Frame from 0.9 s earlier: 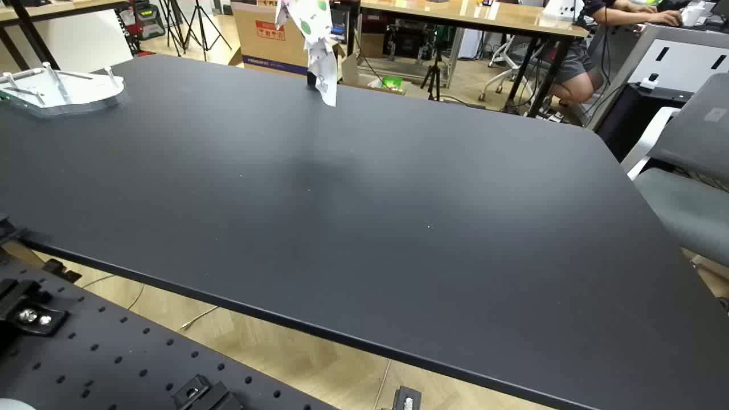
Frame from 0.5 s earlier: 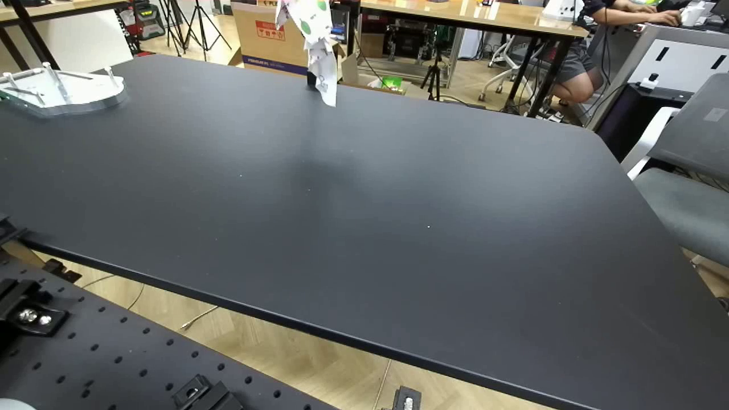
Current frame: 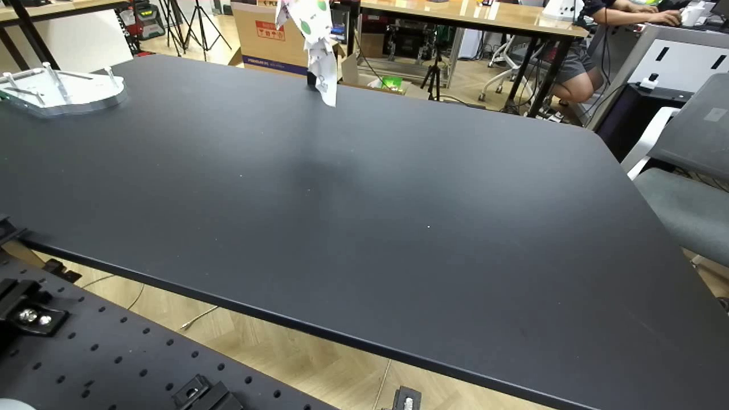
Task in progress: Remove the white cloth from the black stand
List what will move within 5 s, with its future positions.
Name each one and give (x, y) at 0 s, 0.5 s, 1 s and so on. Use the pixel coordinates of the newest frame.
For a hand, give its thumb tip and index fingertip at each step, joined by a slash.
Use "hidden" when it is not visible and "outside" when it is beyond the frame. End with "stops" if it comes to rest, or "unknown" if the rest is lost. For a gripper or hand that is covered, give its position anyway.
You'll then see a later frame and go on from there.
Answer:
white patterned cloth: (313, 34) (313, 34) (313, 33) (313, 31) (312, 30) (312, 29) (317, 31) (320, 37) (304, 77) (288, 117) (279, 148)
human hand on the right: (671, 19)/(681, 18) (669, 15)/(679, 13) (670, 20)/(680, 19) (665, 19)/(675, 17) (661, 17)/(671, 15) (658, 15)/(667, 13) (665, 18)/(674, 16) (671, 20)/(681, 19) stops

